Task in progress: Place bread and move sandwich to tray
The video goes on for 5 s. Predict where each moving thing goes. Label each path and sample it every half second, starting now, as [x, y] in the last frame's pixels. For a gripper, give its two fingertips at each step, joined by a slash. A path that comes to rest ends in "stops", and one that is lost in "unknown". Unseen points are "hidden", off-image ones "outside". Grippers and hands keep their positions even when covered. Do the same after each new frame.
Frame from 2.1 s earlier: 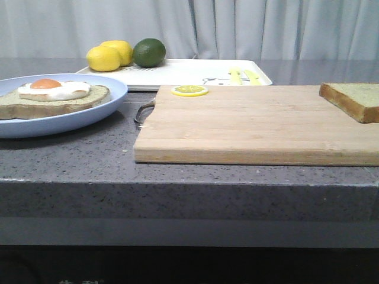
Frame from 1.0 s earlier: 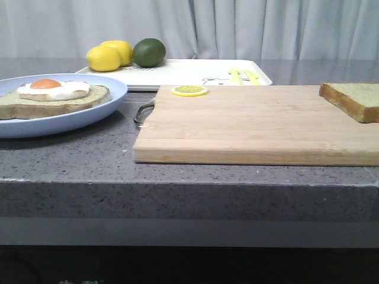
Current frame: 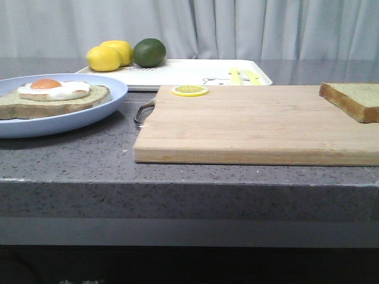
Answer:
plain bread slice: [359, 102] [359, 102] [359, 102] [359, 102] [359, 102] [359, 102] [359, 102] [358, 101] [354, 98] [297, 70] [152, 41]

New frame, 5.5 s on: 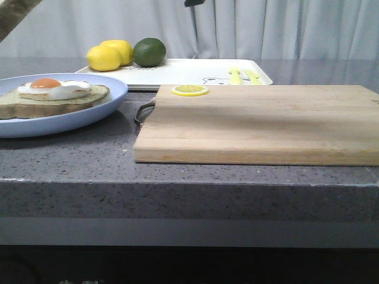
plain bread slice: [13, 13] [22, 35] [31, 54] [35, 62] [41, 62] [44, 69] [52, 77] stops
robot's right gripper: outside outside/[79, 3] [83, 34]/[87, 41] [86, 34]/[90, 42] [82, 27]/[93, 49] [84, 39]/[101, 61] [123, 23]/[141, 43] outside outside outside outside

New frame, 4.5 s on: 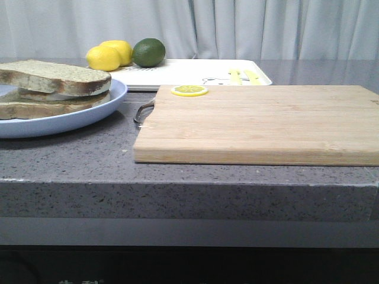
plain bread slice: [52, 77] [52, 77] [52, 77] [52, 77] [52, 77] [54, 77] [60, 71] [101, 30] [156, 6] [153, 36] [156, 45]
blue plate: [52, 106] [52, 106] [52, 106] [52, 106] [52, 106] [54, 106] [59, 101] [93, 54] [142, 23] [149, 57] [149, 67]
sandwich base bread slice: [52, 103] [52, 103] [52, 103] [52, 103] [52, 103] [53, 103] [57, 98] [94, 51] [147, 22] [154, 58] [154, 65]
fried egg: [54, 90] [54, 90] [54, 90] [54, 90] [54, 90] [56, 90] [62, 86] [98, 40] [151, 13] [153, 49] [154, 57]
robot's left gripper: outside outside outside outside outside outside outside outside [83, 15]/[84, 13] [95, 55]/[97, 54] [92, 60]/[100, 52]

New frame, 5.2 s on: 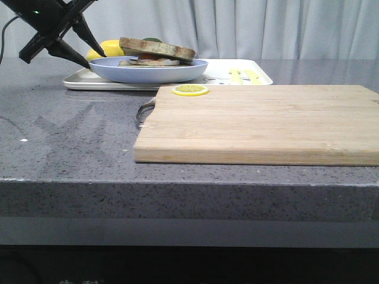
robot's left gripper: [91, 60]/[102, 49] outside outside outside outside outside outside outside outside stops

